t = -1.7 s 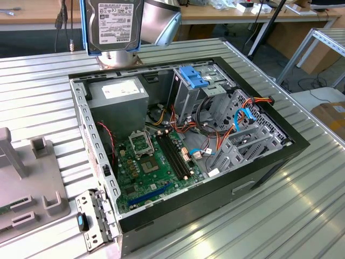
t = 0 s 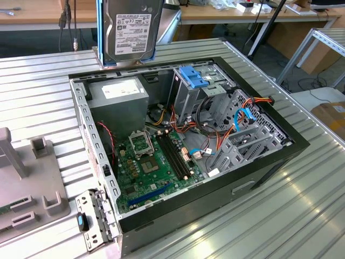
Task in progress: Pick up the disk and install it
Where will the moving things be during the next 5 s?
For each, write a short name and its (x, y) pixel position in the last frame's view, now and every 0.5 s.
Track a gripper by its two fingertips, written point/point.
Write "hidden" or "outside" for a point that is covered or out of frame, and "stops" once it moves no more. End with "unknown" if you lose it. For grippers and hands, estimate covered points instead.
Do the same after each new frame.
hard disk in blue caddy: (129, 26) (132, 29) (134, 31) (135, 32) (136, 33) (137, 34) (137, 35) (137, 35) (142, 39) (147, 43) (151, 48)
gripper: outside outside/(123, 1) outside/(124, 2) outside/(126, 4) outside/(128, 7) outside/(128, 7) outside/(128, 7) outside/(128, 7) (125, 2)/(132, 12) (131, 9)/(138, 19) (134, 13)/(142, 24)

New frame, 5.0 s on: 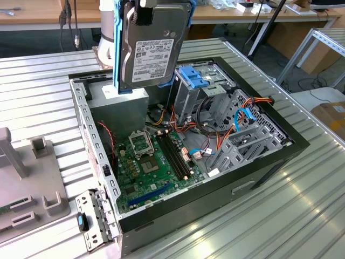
hard disk in blue caddy: (151, 48) (153, 49) (154, 50) (155, 51) (156, 52) (157, 54) (162, 59) (165, 62) (168, 66) (171, 69) (171, 69)
gripper: (134, 13)/(142, 24) (136, 16)/(144, 27) (137, 16)/(145, 28) (137, 16)/(145, 28) (137, 16)/(145, 28) (139, 19)/(148, 31) (145, 26)/(154, 38) (149, 30)/(158, 43) (150, 32)/(160, 45) (154, 36)/(164, 50) (154, 36)/(164, 50)

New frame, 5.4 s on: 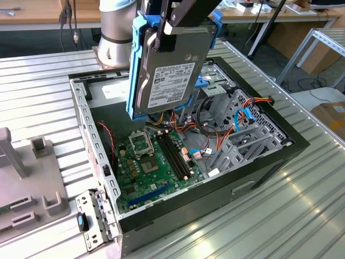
hard disk in blue caddy: (171, 69) (181, 68) (195, 66) (212, 64) (219, 65) (227, 66) (235, 67) (242, 68) (242, 68) (243, 68) (247, 67)
gripper: (154, 37)/(164, 50) (162, 36)/(172, 49) (187, 34)/(198, 46) (202, 32)/(213, 44) (218, 31)/(229, 42) (225, 30)/(236, 41) (234, 33)/(245, 45) (240, 38)/(252, 49) (240, 38)/(252, 50) (240, 38)/(252, 50) (247, 37)/(258, 49)

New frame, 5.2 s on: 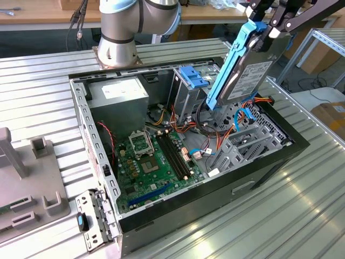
hard disk in blue caddy: (249, 67) (250, 68) (251, 69) (251, 69) (254, 70) (261, 71) (269, 74) (277, 78) (278, 82) (276, 85) (275, 89)
gripper: (247, 37)/(259, 49) (250, 39)/(262, 50) (250, 39)/(262, 50) (250, 39)/(262, 50) (252, 40)/(264, 52) (260, 42)/(272, 53) (277, 41)/(289, 51) (289, 49)/(301, 61) (290, 53)/(303, 64) (290, 57)/(302, 69) (288, 62)/(300, 73)

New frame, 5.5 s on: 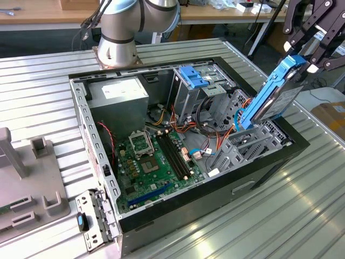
hard disk in blue caddy: (274, 93) (272, 96) (270, 99) (269, 101) (269, 105) (268, 106) (265, 109) (262, 111) (260, 114) (258, 116) (256, 119)
gripper: (284, 67)/(296, 78) (282, 69)/(294, 81) (281, 74)/(291, 86) (279, 78)/(290, 89) (280, 82)/(291, 93) (279, 82)/(290, 93) (275, 87)/(286, 98) (271, 90)/(282, 101) (268, 91)/(279, 102) (266, 93)/(276, 104) (264, 97)/(274, 108)

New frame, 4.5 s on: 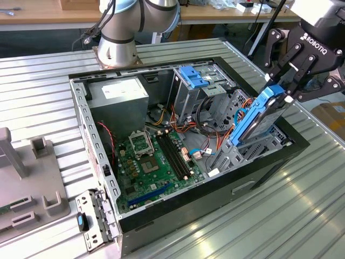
hard disk in blue caddy: (258, 116) (256, 119) (253, 122) (250, 125) (248, 128) (247, 129) (245, 134) (243, 136) (243, 137) (243, 137) (244, 134)
gripper: (266, 93)/(276, 104) (264, 97)/(274, 108) (262, 100)/(271, 111) (257, 107)/(266, 117) (256, 108)/(265, 119) (255, 111)/(263, 122) (252, 116)/(261, 126) (249, 121)/(258, 131) stops

